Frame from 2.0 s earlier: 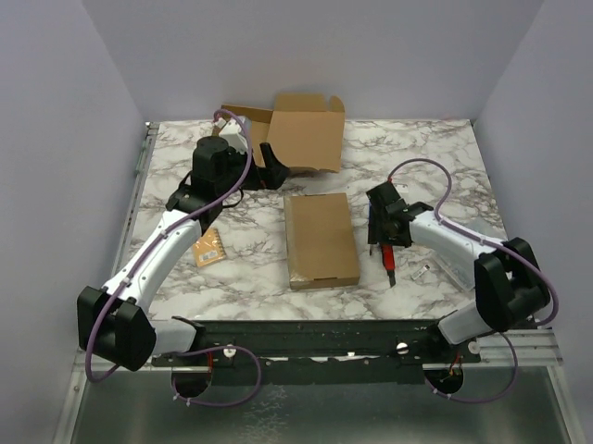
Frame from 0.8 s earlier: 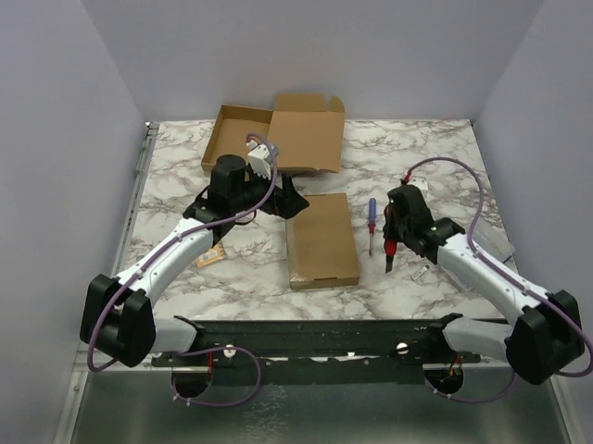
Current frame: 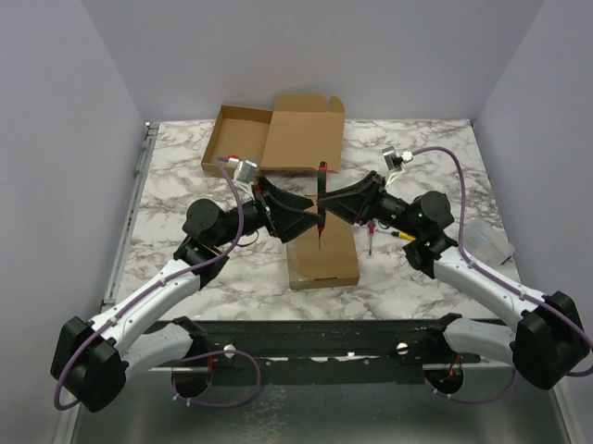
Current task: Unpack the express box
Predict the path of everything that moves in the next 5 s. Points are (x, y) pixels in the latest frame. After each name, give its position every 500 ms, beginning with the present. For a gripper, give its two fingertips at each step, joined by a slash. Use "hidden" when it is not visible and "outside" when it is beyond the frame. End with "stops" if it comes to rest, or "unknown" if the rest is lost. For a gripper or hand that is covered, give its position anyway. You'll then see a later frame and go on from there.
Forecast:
taped brown cardboard box: (321, 241) (321, 241) (321, 241) (321, 241) (321, 241) (321, 241) (321, 241) (321, 241) (336, 241) stops
red utility knife: (322, 201) (319, 193) (312, 185) (307, 183) (310, 193) (313, 205) (328, 220) (354, 200) (357, 196) (338, 197) (322, 197)
robot's left gripper: (312, 200)/(321, 214) (324, 208)/(330, 219) (325, 200)/(330, 207) (298, 197)/(306, 207) (300, 210)/(307, 220) (301, 220)/(307, 231) (280, 195)/(304, 212) (273, 222)/(289, 216) (303, 251)/(319, 244) (278, 201)/(290, 196) (280, 205)/(290, 203)
robot's right gripper: (320, 199)/(322, 195) (318, 199)/(317, 194) (317, 189)/(320, 183) (312, 185)/(332, 188) (303, 196)/(319, 198) (303, 206)/(307, 207) (322, 212)/(327, 213) (346, 193)/(352, 194) (351, 188)/(357, 187) (326, 192)/(331, 191) (311, 191)/(317, 190)

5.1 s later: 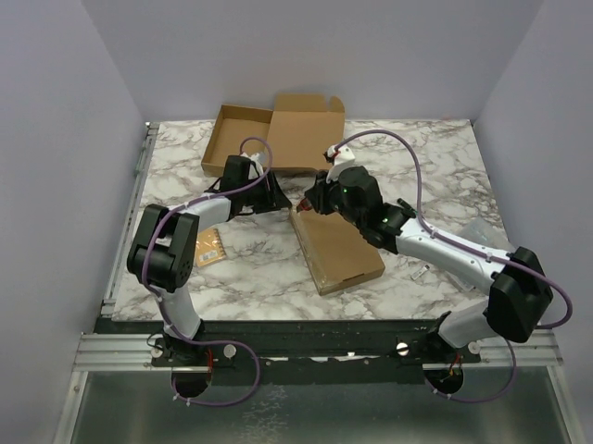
red utility knife: (319, 197) (315, 196) (311, 196) (310, 197) (308, 199) (307, 202) (306, 206) (308, 217) (311, 240) (312, 251) (311, 255)
robot's left gripper: (280, 206)/(291, 203) (282, 204)/(292, 202) (283, 204)/(292, 202) (283, 205)/(292, 202) (283, 205)/(292, 202) (283, 205)/(291, 202) (283, 205)/(291, 202) (283, 205)/(291, 202) (282, 205)/(291, 202) (271, 204)/(288, 200) (279, 231)/(299, 227)
robot's right gripper: (308, 192)/(313, 190) (304, 190)/(309, 188) (301, 190)/(306, 189) (300, 191)/(305, 189) (298, 194)/(303, 192) (298, 200)/(303, 198) (300, 203)/(306, 201) (301, 215)/(306, 213) (304, 236)/(310, 234) (305, 244)/(310, 242) (303, 245)/(309, 242)

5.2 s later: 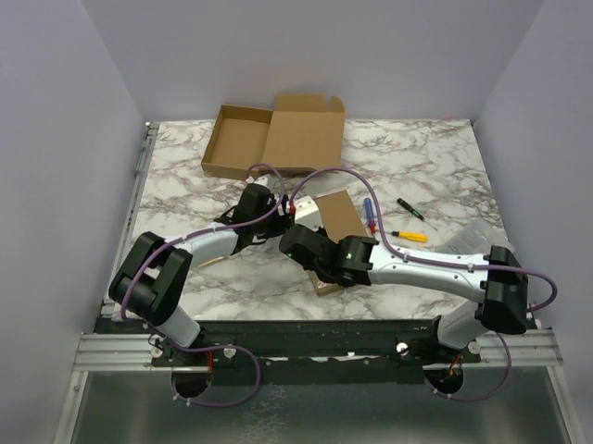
taped brown cardboard box: (335, 241) (335, 241) (335, 241) (334, 241) (332, 240) (329, 239) (325, 238) (314, 233) (301, 233) stops
red utility knife: (310, 256) (314, 279) (319, 285) (321, 285) (320, 283) (345, 280) (369, 280) (363, 246) (360, 197) (368, 197) (351, 183)
robot's left gripper: (278, 228)/(298, 224) (276, 224)/(296, 219) (275, 222)/(296, 217) (270, 216)/(294, 214) (282, 244)/(304, 245) (276, 230)/(302, 231) (277, 197)/(302, 193) (279, 202)/(301, 200) (273, 243)/(294, 239) (241, 227)/(268, 217) (264, 254)/(286, 246)
robot's right gripper: (304, 250)/(309, 247) (311, 273)/(317, 270) (315, 276)/(321, 273) (316, 268)/(322, 266) (312, 266)/(318, 264) (341, 258)/(348, 256) (379, 268)/(385, 268) (371, 242)/(377, 242) (358, 194)/(364, 193) (366, 193)/(371, 193) (348, 191)/(354, 190)

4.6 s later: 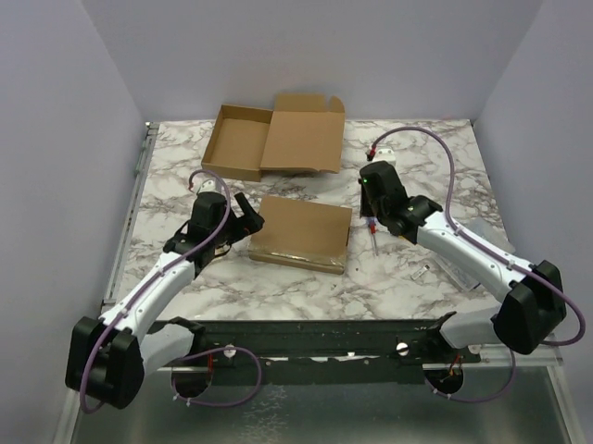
red utility knife: (370, 197) (347, 179) (357, 169) (365, 202) (365, 217) (362, 218) (358, 220) (358, 226) stops
robot's left gripper: (237, 230)/(263, 219) (278, 267)/(300, 261) (284, 273)/(306, 272) (255, 204)/(283, 198) (266, 252)/(292, 247) (270, 222)/(295, 232) (321, 260)/(324, 291) (326, 256)/(330, 283) (328, 259)/(332, 284) (325, 259)/(329, 280) (324, 259)/(328, 278)
robot's right gripper: (365, 199)/(371, 199) (339, 178)/(344, 178) (354, 165)/(359, 164) (368, 212)/(373, 212) (348, 197)/(353, 197) (373, 194)/(379, 193) (351, 215)/(357, 214) (352, 221)/(358, 220) stops

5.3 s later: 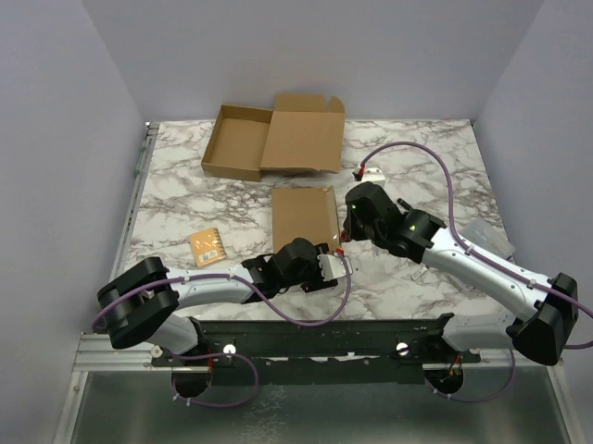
red utility knife: (355, 228) (355, 228) (356, 230) (360, 233) (365, 241) (367, 246) (389, 221) (406, 234) (388, 252) (385, 263) (384, 267)
robot's left gripper: (324, 259)/(329, 277) (324, 259)/(328, 277) (324, 256)/(329, 274) (326, 251)/(334, 265) (328, 249)/(338, 261) (328, 249)/(339, 261) (324, 236)/(348, 256) (268, 226)/(293, 223) (272, 234)/(295, 229) (273, 241)/(295, 236) (273, 243)/(295, 238)
robot's right gripper: (348, 223)/(354, 223) (349, 223)/(355, 223) (350, 225)/(356, 224) (352, 227)/(358, 227) (358, 236)/(364, 235) (361, 240)/(367, 239) (386, 212)/(392, 213) (409, 226)/(412, 230) (398, 247)/(399, 252) (395, 258)/(397, 267) (392, 263)/(406, 290)

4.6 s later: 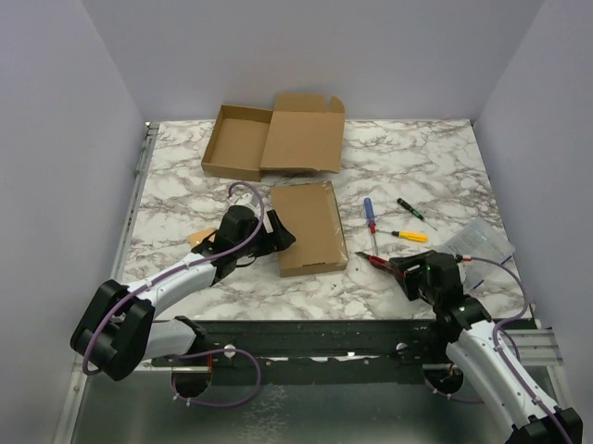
taped brown cardboard box: (309, 228) (309, 228) (309, 228) (309, 228) (308, 224) (306, 217) (302, 216) (297, 217) stops
robot's left gripper: (273, 243)/(294, 238) (273, 243)/(295, 239) (274, 243)/(293, 239) (278, 245)/(289, 243) (278, 245)/(288, 242) (279, 243)/(290, 240) (272, 252)/(287, 249) (261, 242)/(282, 241) (250, 217)/(276, 221) (256, 210)/(282, 221) (258, 209)/(283, 221)
robot's right gripper: (393, 259)/(399, 277) (395, 269)/(410, 297) (368, 238)/(390, 253) (326, 222)/(344, 227) (321, 221)/(339, 223) (293, 206)/(313, 204) (285, 220)/(303, 218) (324, 203)/(351, 200) (379, 263)/(411, 270) (365, 257)/(395, 259) (363, 262)/(392, 263)

